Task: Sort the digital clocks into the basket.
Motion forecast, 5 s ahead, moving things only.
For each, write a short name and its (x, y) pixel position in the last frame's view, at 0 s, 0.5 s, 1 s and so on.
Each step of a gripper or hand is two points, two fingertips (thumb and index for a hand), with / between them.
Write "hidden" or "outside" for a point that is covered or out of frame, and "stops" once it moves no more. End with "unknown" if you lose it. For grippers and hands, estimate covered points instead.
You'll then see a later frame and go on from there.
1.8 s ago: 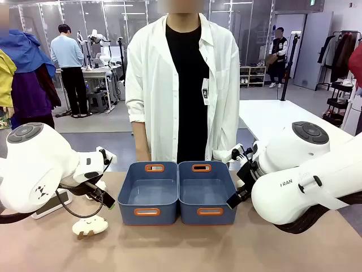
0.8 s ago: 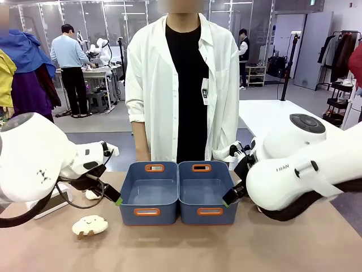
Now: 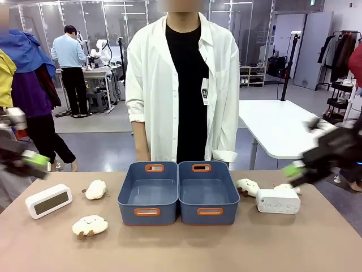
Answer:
white cloud plush toy: (248, 188) (248, 188) (248, 188) (248, 188) (247, 188) (249, 183) (232, 186) (211, 191) (202, 193) stops
hand on the left: (150, 171)/(145, 179) (150, 171)/(145, 179) (150, 171)/(146, 178) (151, 170)/(147, 178) (150, 168)/(146, 176) (149, 167)/(145, 175) (149, 165)/(145, 173) (149, 163)/(145, 170) (161, 163)/(156, 170) (169, 164)/(164, 172) (169, 165)/(164, 173)
hand on the right: outside outside (215, 175)/(219, 182) (229, 154)/(235, 161) (236, 176)/(243, 188) (240, 180)/(247, 187) (221, 177)/(228, 186) (196, 174)/(204, 188) (200, 152)/(206, 159) (238, 162)/(243, 165) (233, 172)/(237, 177)
robot's left gripper: (41, 164)/(44, 177) outside outside outside outside outside outside outside outside outside (5, 177)/(5, 163)
robot's right gripper: (294, 187)/(290, 174) outside outside stops

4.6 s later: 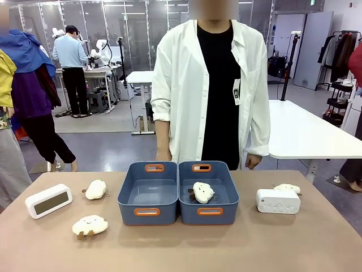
white cloud plush toy: (96, 190) (96, 190) (96, 190) (96, 190) (96, 190) (96, 190) (96, 190) (95, 190) (87, 182) (125, 156) (187, 169)
hand on the left: (170, 164)/(165, 172) (169, 165)/(164, 173) (152, 168)/(148, 176) (150, 169)/(145, 176) (149, 169)/(144, 177) (144, 165)/(139, 173) (128, 162)/(127, 168) (112, 179)/(98, 188) (97, 179)/(79, 189) (133, 148)/(121, 167) (191, 153)/(192, 174)
hand on the right: (247, 166)/(251, 169) (230, 173)/(234, 180) (218, 178)/(222, 185) outside outside outside outside (210, 172)/(214, 179) (211, 171)/(215, 178) (213, 171)/(217, 178) (217, 168)/(221, 173)
robot's left gripper: outside (6, 184)/(8, 167) (11, 188)/(14, 169) (39, 193)/(35, 178) (50, 201)/(44, 188) (50, 209)/(48, 206) (48, 207)/(48, 207) (15, 197)/(12, 190) outside outside outside

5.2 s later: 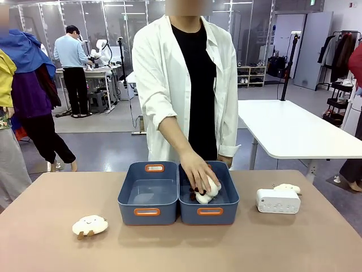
white digital clock: hidden hidden hidden (30, 144) (65, 148) (104, 151) (148, 155) (152, 167) (152, 178) (153, 186) (153, 186)
white cloud plush toy: (208, 186) (210, 184) (215, 182) (219, 181) stops
hand on the left: (211, 168)/(219, 185) (221, 178)/(210, 188) (189, 172)/(182, 180) (158, 165)/(153, 172) (154, 165)/(148, 172) (149, 164)/(143, 172) (144, 164)/(139, 172) outside outside outside outside
hand on the right: (218, 166)/(223, 170) (228, 167)/(232, 170) (230, 171)/(234, 175) (231, 175)/(235, 181) (224, 175)/(228, 182) (218, 176)/(222, 182) outside outside outside outside outside
robot's left gripper: outside outside outside (34, 157)/(36, 155) (103, 164)/(102, 157) (109, 162)/(105, 157) (159, 158)/(150, 158) (159, 173)/(149, 171) (160, 185)/(146, 183) (163, 181)/(145, 177) (163, 180)/(146, 177)

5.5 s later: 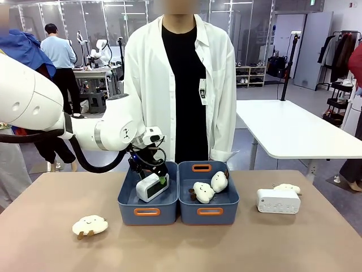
white cloud plush toy: (287, 190) (287, 190) (287, 190) (287, 190) (287, 190) (287, 190) (287, 190) (287, 190) (287, 190) (287, 190) (278, 178)
robot's left gripper: (163, 180)/(146, 177) (154, 161)/(136, 165) (154, 161)/(136, 165) (150, 156)/(132, 164) (153, 161)/(135, 166) (95, 135)/(87, 158) (2, 153)/(14, 179) outside stops

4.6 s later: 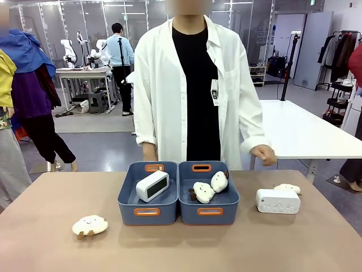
white cloud plush toy: (287, 190) (276, 175) (266, 160) (241, 161) (202, 185) (196, 198) stops
hand on the left: (157, 165)/(153, 173) (154, 165)/(149, 173) (151, 166)/(146, 174) (146, 166)/(141, 174) (141, 166)/(136, 174) (142, 166)/(138, 174) (154, 165)/(149, 173) (177, 163)/(171, 170) (176, 163)/(169, 171) (168, 163)/(162, 171) (158, 165)/(153, 173)
hand on the right: (263, 159)/(265, 165) (257, 155)/(263, 164) (252, 151)/(260, 162) (232, 157)/(242, 171) (199, 176)/(206, 191) (194, 183)/(198, 194) (205, 143)/(203, 151) (243, 166)/(246, 169) (231, 170)/(235, 176) (233, 172)/(237, 178) (226, 175)/(230, 181)
robot's right gripper: outside outside outside outside outside (347, 166)/(343, 150) (318, 190)/(315, 199) (313, 189)/(313, 200) (281, 184)/(290, 201) (277, 186)/(285, 203) (271, 191)/(278, 208)

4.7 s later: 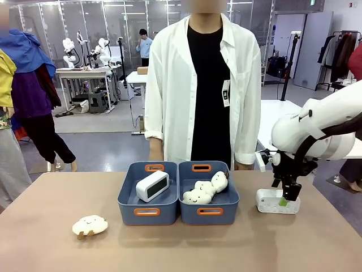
white digital clock: (278, 201) (278, 201) (278, 201) (282, 198) (298, 184) (305, 177) (289, 170) (277, 166) (299, 177) (353, 199) (358, 197)
white cloud plush toy: (90, 226) (90, 226) (90, 226) (90, 226) (90, 226) (90, 226) (91, 223) (123, 189) (182, 146) (216, 168) (215, 195)
hand on the left: (162, 164)/(157, 172) (155, 166)/(150, 174) (152, 167)/(147, 175) (149, 164)/(143, 172) (121, 164)/(118, 172) (103, 190)/(89, 202) (102, 211)/(86, 228) (132, 180)/(125, 200) (186, 135)/(189, 155) (220, 157)/(226, 174) (224, 183)/(227, 200)
hand on the right: (235, 173)/(239, 178) (220, 176)/(224, 182) (218, 176)/(222, 183) outside outside (204, 164)/(209, 169) (205, 162)/(209, 167) (207, 163)/(211, 168) (212, 165)/(216, 171) (220, 164)/(224, 169) (228, 163)/(230, 168)
robot's right gripper: (274, 187)/(281, 205) (272, 196)/(277, 209) (276, 203)/(279, 210) (277, 201)/(280, 210) (297, 182)/(301, 190) (300, 180)/(304, 189) (294, 178)/(298, 186) (240, 163)/(243, 171) (294, 180)/(297, 187) outside outside

